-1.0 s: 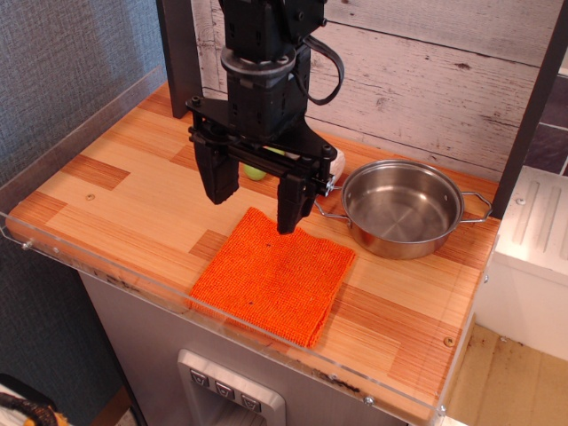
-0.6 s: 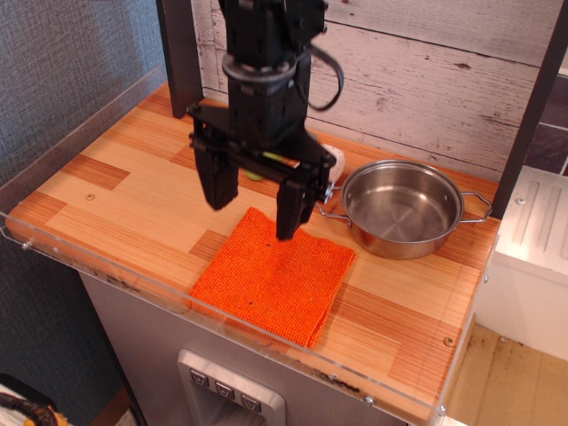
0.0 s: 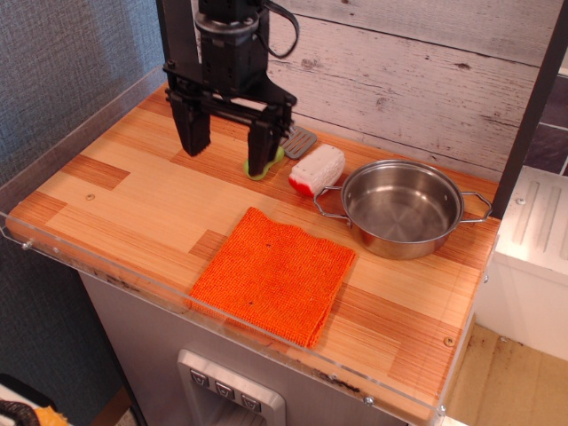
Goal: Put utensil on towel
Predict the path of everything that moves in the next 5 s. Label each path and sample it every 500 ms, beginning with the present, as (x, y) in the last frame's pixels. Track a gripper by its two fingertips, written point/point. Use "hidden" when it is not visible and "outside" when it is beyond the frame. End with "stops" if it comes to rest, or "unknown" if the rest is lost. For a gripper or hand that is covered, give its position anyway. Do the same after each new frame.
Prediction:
green-handled grey spatula: (280, 154) (280, 154) (280, 154) (273, 142) (263, 133) (281, 202) (272, 247) (263, 275) stops
black robot gripper: (196, 154)/(257, 174) (214, 144)/(269, 163) (226, 164)/(276, 183) (229, 159)/(265, 171) (222, 155)/(251, 165) (242, 230)/(276, 243) (231, 277)/(265, 292) (211, 267)/(261, 287) (201, 203)/(269, 229) (193, 137)/(258, 160) (197, 132)/(258, 156)

